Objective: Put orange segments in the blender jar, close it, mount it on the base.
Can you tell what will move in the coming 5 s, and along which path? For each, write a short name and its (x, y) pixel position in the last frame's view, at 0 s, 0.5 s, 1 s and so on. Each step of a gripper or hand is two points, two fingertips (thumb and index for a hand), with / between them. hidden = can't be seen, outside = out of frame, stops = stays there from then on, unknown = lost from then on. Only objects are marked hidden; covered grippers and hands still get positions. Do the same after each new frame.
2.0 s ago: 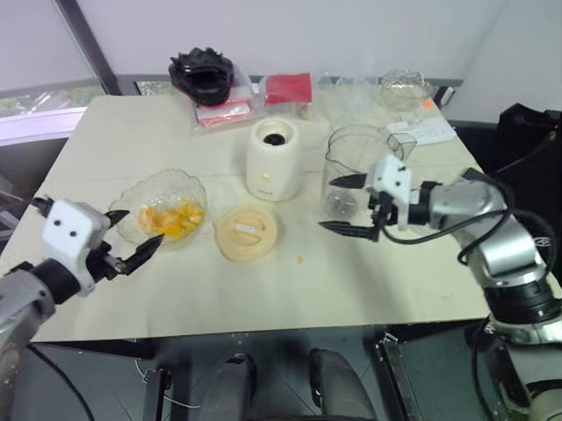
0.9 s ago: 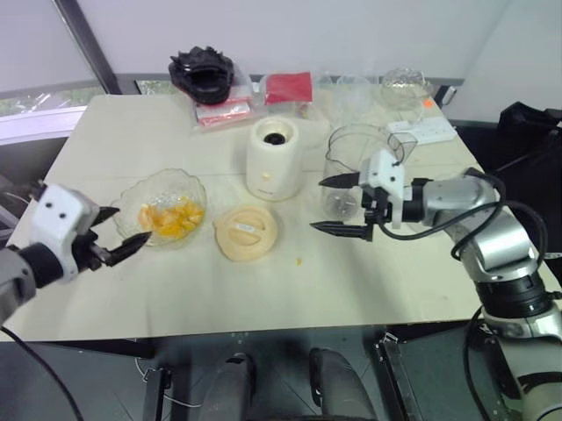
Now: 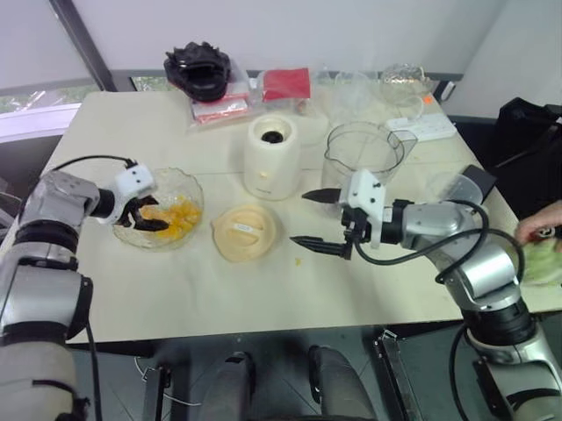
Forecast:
green cloth: (535, 261) (509, 265) stops
left gripper: (159, 203)/(169, 225) (164, 210)/(177, 232) (165, 212)/(176, 229) (169, 212)/(176, 223) (171, 210)/(177, 218) (149, 198)/(155, 205) (168, 203)/(176, 216) (169, 206)/(183, 224) (166, 208)/(180, 224) (161, 211)/(172, 220) (155, 211)/(164, 218)
human hand: (554, 250)/(518, 243) (498, 192)/(458, 171) outside outside outside outside outside outside outside outside outside

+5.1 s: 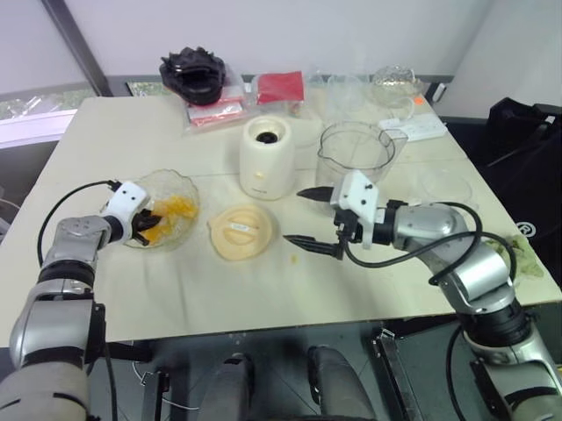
orange segment: (162, 211) (162, 211) (162, 211) (164, 214) (164, 209) (151, 187) (140, 161) (181, 124) (300, 66) (351, 114) (360, 153)
left gripper: (155, 211)/(162, 218) (157, 207)/(169, 217) (160, 202)/(176, 219) (164, 204)/(180, 221) (167, 205)/(173, 209) (152, 183)/(159, 187) (145, 154)/(151, 157) (188, 118)/(193, 121) (306, 60)/(312, 64) (355, 104)/(362, 114) (363, 134)/(374, 147)
right gripper: (296, 194)/(283, 236) (294, 194)/(281, 237) (291, 195)/(278, 237) (291, 194)/(278, 237) (290, 194)/(277, 237) (289, 192)/(277, 235) (287, 192)/(275, 235) (292, 193)/(277, 235) (307, 198)/(287, 236) (338, 214)/(309, 248) (352, 216)/(320, 249)

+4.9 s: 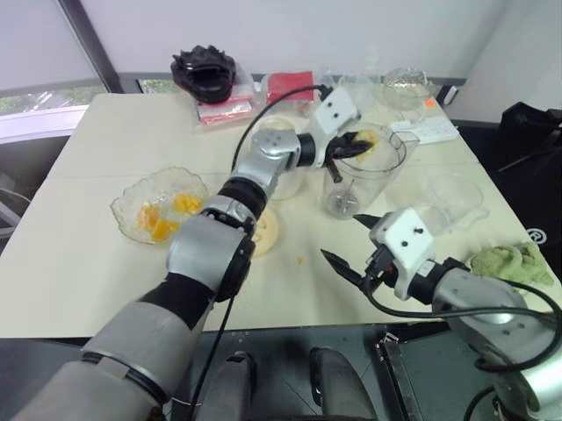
orange segment: (364, 145) (335, 203) stops
left gripper: (365, 134)/(373, 145) (351, 132)/(378, 159) (323, 110)/(356, 128) (238, 100)/(263, 128) (236, 138)/(259, 167) (249, 164)/(273, 195) (256, 188)/(280, 219) (255, 195)/(279, 226) (253, 195)/(278, 227) stops
right gripper: (352, 216)/(321, 249) (350, 214)/(318, 248) (343, 207)/(313, 242) (335, 210)/(311, 245) (387, 213)/(357, 238) (449, 213)/(412, 226) (504, 209)/(463, 212) (509, 208)/(472, 213) (509, 204)/(474, 210) (502, 200)/(465, 206) (503, 196)/(468, 202)

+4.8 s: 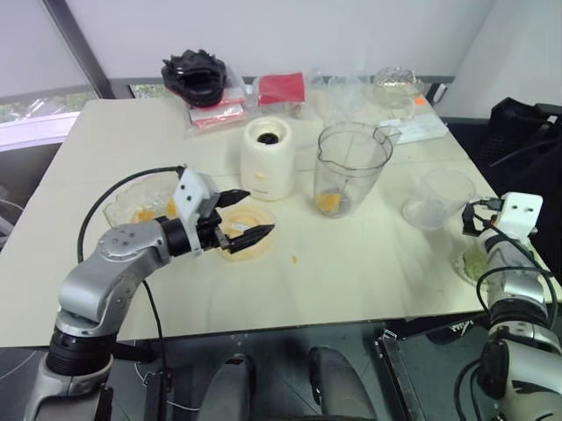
clear plastic measuring cup: (441, 198) (440, 197) (440, 197) (445, 200) (449, 199) (451, 200) (452, 204) (450, 208) (442, 203) (445, 168) (458, 113)
right gripper: (504, 197)/(469, 203) (501, 194)/(466, 200) (497, 193)/(468, 199) (488, 197)/(475, 201) (485, 198)/(478, 201) (486, 201)/(480, 204) (486, 211)/(481, 214) (483, 218)/(478, 221) (476, 208)/(470, 211) (480, 169)/(474, 172) (503, 102)/(498, 105)

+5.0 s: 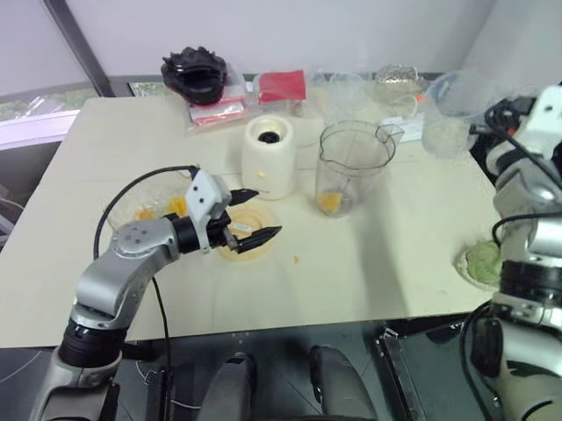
clear plastic measuring cup: (458, 113) (422, 103) (416, 106) (412, 110) (409, 114) (410, 113) (450, 123) (450, 166) (444, 188) stops
left gripper: (260, 193)/(283, 226) (260, 191)/(284, 225) (261, 192)/(284, 226) (262, 193)/(284, 227) (263, 194)/(285, 228) (263, 194)/(285, 229) (263, 195)/(285, 230) (261, 196)/(282, 232) (259, 196)/(280, 232) (259, 197)/(280, 233) (250, 197)/(266, 233)
right gripper: (503, 102)/(498, 105) (472, 79)/(466, 83) (463, 80)/(458, 84) (456, 79)/(451, 83) (451, 79)/(446, 83) (460, 85)/(454, 89) (498, 108)/(493, 111) (492, 164)/(487, 168) (484, 187)/(472, 193) (493, 200)/(465, 203) (478, 222)/(443, 225)

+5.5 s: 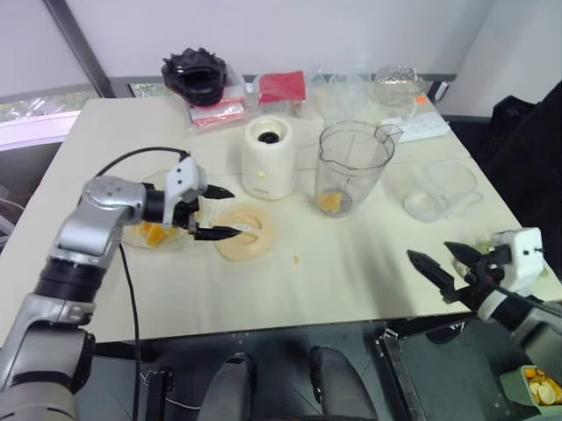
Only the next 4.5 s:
orange segment: (330, 203) (335, 204) (339, 204) (339, 204) (339, 204) (343, 208) (340, 206) (336, 204) (334, 203) (331, 203)
clear plastic measuring cup: (442, 190) (449, 194) (452, 196) (451, 196) (450, 201) (456, 203) (452, 199) (448, 196) (446, 194) (443, 193)
cream blender lid: (245, 232) (248, 232) (250, 232) (250, 232) (250, 232) (253, 232) (258, 214) (264, 195) (265, 187) (261, 188)
green cloth: (509, 265) (513, 267) (516, 268) (516, 268) (516, 268) (522, 274) (518, 272) (514, 271) (512, 269) (510, 266)
left gripper: (235, 196)/(242, 232) (231, 200)/(232, 228) (244, 206)/(244, 231) (252, 212)/(252, 235) (255, 218)/(255, 237) (256, 226)/(256, 232) (259, 206)/(261, 215) (262, 186)/(266, 197) (261, 177)/(266, 190) (258, 178)/(263, 191)
right gripper: (443, 242)/(407, 250) (402, 217)/(366, 237) (393, 220)/(355, 240) (402, 225)/(361, 244) (416, 222)/(371, 240) (418, 216)/(374, 234) (420, 188)/(380, 209) (422, 160)/(387, 184) (418, 150)/(386, 175) (414, 153)/(383, 175)

